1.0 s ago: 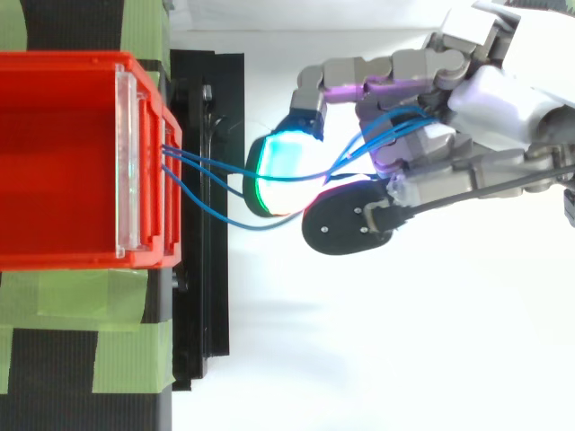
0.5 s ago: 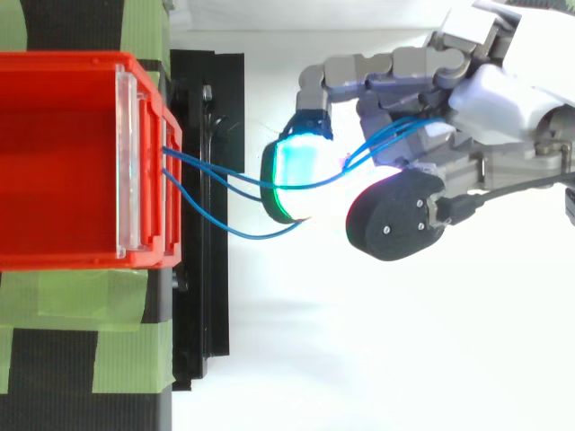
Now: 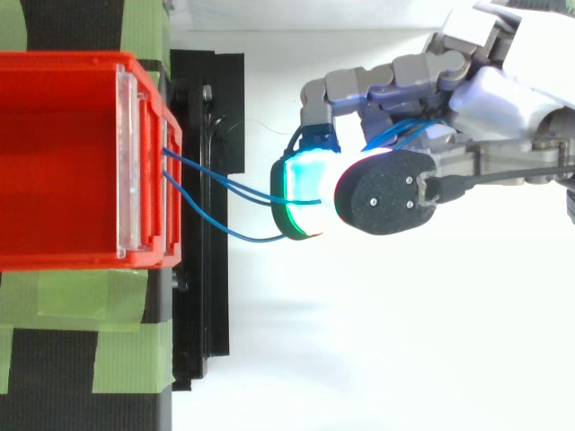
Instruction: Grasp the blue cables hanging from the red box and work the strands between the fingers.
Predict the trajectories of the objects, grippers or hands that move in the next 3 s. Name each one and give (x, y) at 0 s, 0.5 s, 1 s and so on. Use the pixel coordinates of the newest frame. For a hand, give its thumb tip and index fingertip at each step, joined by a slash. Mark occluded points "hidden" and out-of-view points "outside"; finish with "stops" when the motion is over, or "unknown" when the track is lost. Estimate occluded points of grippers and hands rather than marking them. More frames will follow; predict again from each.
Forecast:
blue cables: (280, 192) (280, 192) (282, 195) (285, 201) (287, 206) stops
robot hand: (340, 196)/(305, 233) (315, 199)/(295, 224) (313, 212)/(296, 230) (313, 229)/(301, 239) (314, 238)/(304, 245) stops

